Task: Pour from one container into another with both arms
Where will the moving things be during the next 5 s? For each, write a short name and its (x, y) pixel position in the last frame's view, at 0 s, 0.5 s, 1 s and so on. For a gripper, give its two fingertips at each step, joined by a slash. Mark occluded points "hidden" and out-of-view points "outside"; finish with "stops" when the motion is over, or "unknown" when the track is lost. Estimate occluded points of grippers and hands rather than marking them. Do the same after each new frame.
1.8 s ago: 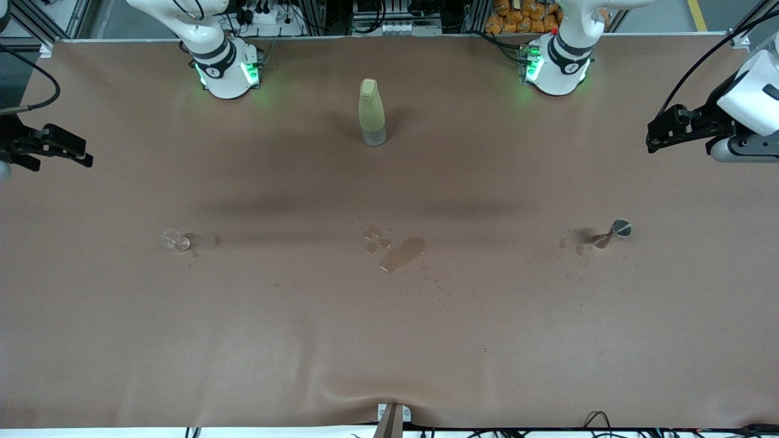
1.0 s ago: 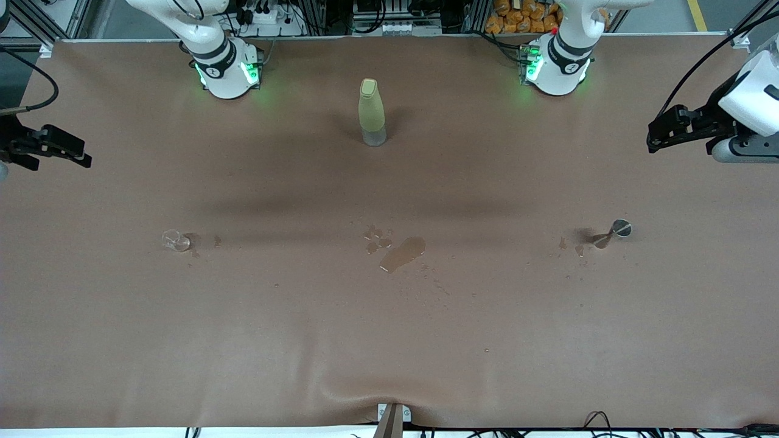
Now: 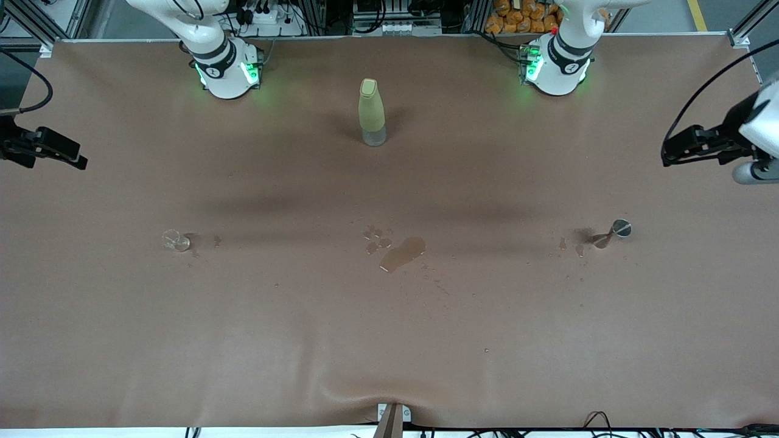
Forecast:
robot's left gripper: (665, 164)/(716, 161) (695, 183)/(742, 183) (732, 182)/(776, 199) (736, 189)/(769, 216) (718, 199)/(746, 228) (712, 203)/(732, 234) (697, 207)/(709, 241) (678, 211)/(686, 244) (659, 210)/(664, 243) (639, 217)/(642, 249) (619, 219)/(621, 251)
robot's right gripper: (36, 164)/(84, 165) (36, 163)/(84, 164) (26, 155)/(74, 150) outside/(35, 132) outside/(6, 125) outside (8, 192)/(22, 153) (54, 216)/(64, 182) (99, 228)/(106, 197) (125, 230)/(132, 200) (139, 234)/(148, 204)

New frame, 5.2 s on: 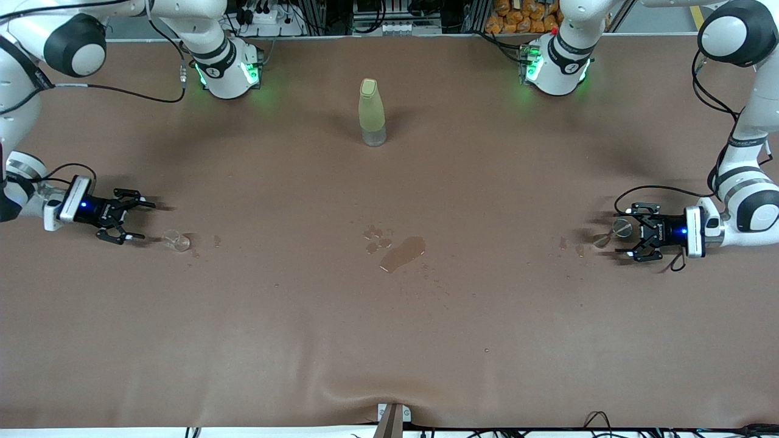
small clear glass cup: (178, 241) (178, 241) (178, 241) (178, 241) (178, 241) (178, 242) (188, 243) (204, 244) (215, 245) (207, 239) (191, 223)
metal jigger: (612, 234) (612, 234) (613, 236) (615, 239) (622, 243) (621, 255) (589, 267) (543, 281) (472, 280) (411, 270) (377, 245)
robot's left gripper: (614, 217)/(616, 250) (612, 218)/(613, 250) (608, 228)/(610, 245) (605, 232)/(606, 243) (611, 237)/(612, 246) (615, 252)/(616, 261) (595, 264)/(596, 273) (534, 278)/(535, 287) (461, 276)/(462, 286) (404, 271)/(406, 280) (370, 247)/(371, 256)
robot's right gripper: (143, 236)/(154, 207) (151, 243)/(163, 215) (152, 249)/(166, 221) (161, 254)/(175, 225) (176, 261)/(189, 233) (189, 259)/(197, 239) (203, 253)/(205, 247) (225, 249)/(226, 244) (237, 248)/(238, 242) (233, 242)/(234, 235) (220, 224)/(220, 217)

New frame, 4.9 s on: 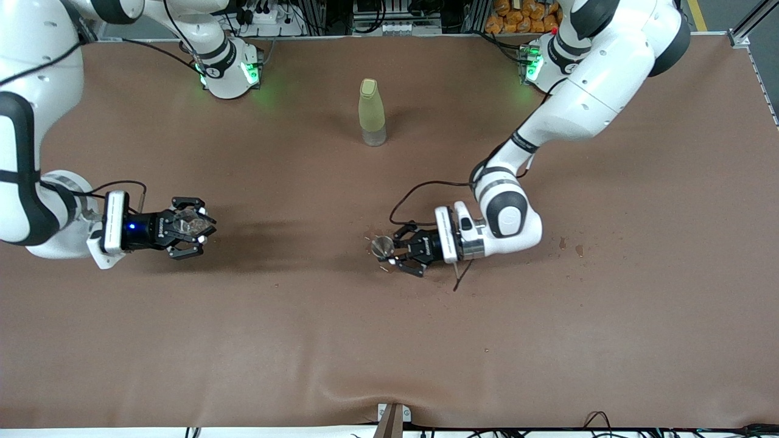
small clear glass cup: (192, 226) (187, 207) (218, 203) (268, 200) (300, 197) (315, 193) (330, 189) (344, 185) stops
metal jigger: (382, 249) (353, 224) (346, 217) (348, 222) stops
robot's left gripper: (376, 252)/(377, 261) (347, 225)/(348, 233) (340, 218)/(341, 226) (345, 223)/(345, 231) stops
robot's right gripper: (221, 228)/(222, 220) (216, 209)/(216, 201) (248, 205)/(248, 197) (299, 202)/(299, 194) (333, 199)/(333, 192) (362, 195)/(362, 188) (373, 191)/(373, 184) (371, 188)/(371, 181) (372, 182)/(372, 175) stops

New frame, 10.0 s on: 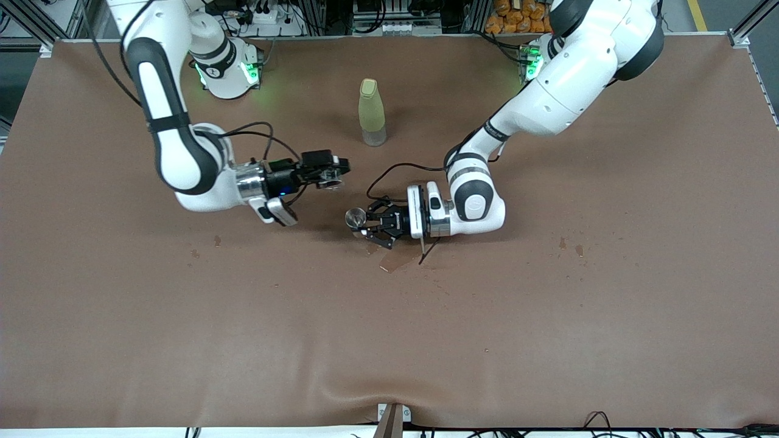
small clear glass cup: (329, 176) (273, 179) (212, 181) (185, 195) (191, 206) (198, 218) (206, 224) (212, 228) stops
metal jigger: (357, 221) (392, 242) (472, 247) (561, 237) (577, 238) (588, 240) stops
robot's left gripper: (350, 222)/(350, 230) (380, 244)/(382, 253) (459, 246)/(461, 255) (552, 235)/(553, 243) (576, 235)/(577, 243) (582, 237)/(584, 245) (583, 240)/(585, 248) (582, 240)/(584, 248) (582, 236)/(586, 252) (589, 227)/(599, 259) (620, 235)/(629, 267)
robot's right gripper: (356, 164)/(355, 161) (304, 169)/(302, 162) (239, 179)/(237, 172) (213, 199)/(213, 193) (209, 214)/(209, 208) (219, 224)/(219, 219) (229, 231)/(229, 226) (233, 234)/(234, 226) (226, 245)/(227, 217) (193, 242)/(193, 211) (152, 237)/(152, 206)

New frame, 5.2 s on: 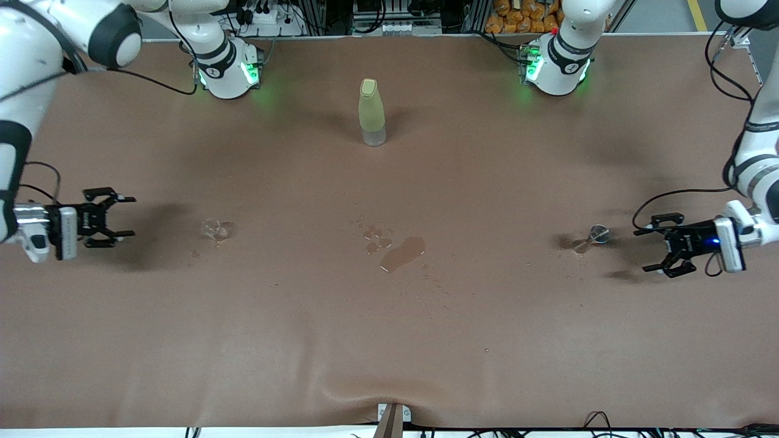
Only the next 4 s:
robot's left gripper: (634, 236)/(642, 269) (658, 235)/(671, 269) (668, 230)/(687, 260) (672, 219)/(703, 241) (678, 212)/(722, 222) (662, 196)/(707, 199) (663, 168)/(713, 171) (651, 164)/(703, 166) (656, 164)/(708, 166)
robot's right gripper: (135, 232)/(136, 201) (68, 202)/(83, 174) (34, 167)/(64, 149) (37, 135)/(81, 124) (43, 134)/(92, 128) (30, 145)/(80, 141) (27, 147)/(78, 144) stops

